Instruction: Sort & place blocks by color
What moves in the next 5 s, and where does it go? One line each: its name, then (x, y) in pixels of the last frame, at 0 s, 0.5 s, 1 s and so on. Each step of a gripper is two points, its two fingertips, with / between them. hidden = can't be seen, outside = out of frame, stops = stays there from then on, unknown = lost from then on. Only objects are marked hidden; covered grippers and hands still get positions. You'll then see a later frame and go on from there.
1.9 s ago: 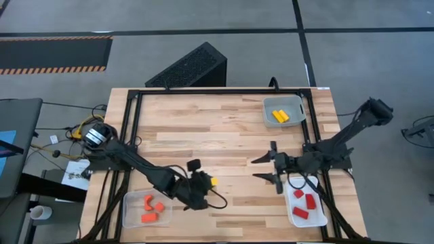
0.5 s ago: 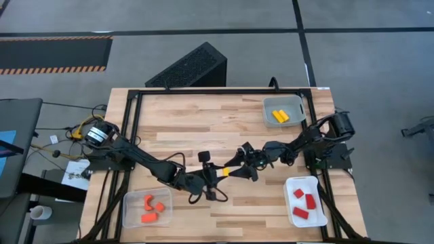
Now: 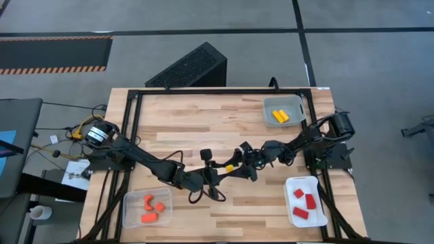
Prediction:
yellow block: (229, 168) (229, 166) (228, 161) (230, 147) (242, 129) (264, 114) (277, 117) (275, 119) stops
robot's left gripper: (229, 166)/(230, 171) (229, 165)/(230, 170) (220, 154)/(226, 168) (203, 151)/(208, 163) (194, 146)/(198, 153) (199, 140)/(202, 147) (200, 139)/(201, 143) (200, 142)/(201, 145) (186, 130)/(186, 131) (170, 122)/(170, 122) (167, 127)/(167, 127)
robot's right gripper: (227, 175)/(222, 167) (226, 172)/(224, 168) (226, 168)/(223, 165) (224, 152)/(222, 150) (228, 136)/(228, 133) (263, 115)/(267, 111) (279, 113)/(284, 110) (274, 115)/(283, 108) (276, 117)/(282, 108) (296, 121)/(297, 114) (283, 129)/(283, 128)

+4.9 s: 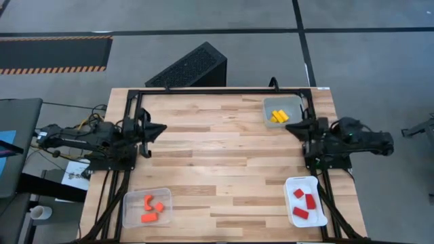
robot's left gripper: (167, 125)/(167, 125) (163, 129)/(163, 129) (164, 135)/(164, 135) (164, 139)/(164, 139) (165, 147)/(165, 147) (167, 154)/(167, 154) (160, 154)/(160, 154) (164, 160)/(164, 160) (169, 150)/(169, 150) stops
robot's right gripper: (286, 128)/(286, 126) (279, 135)/(279, 134) (275, 138)/(275, 138) (274, 139)/(274, 139) (271, 144)/(270, 143) stops

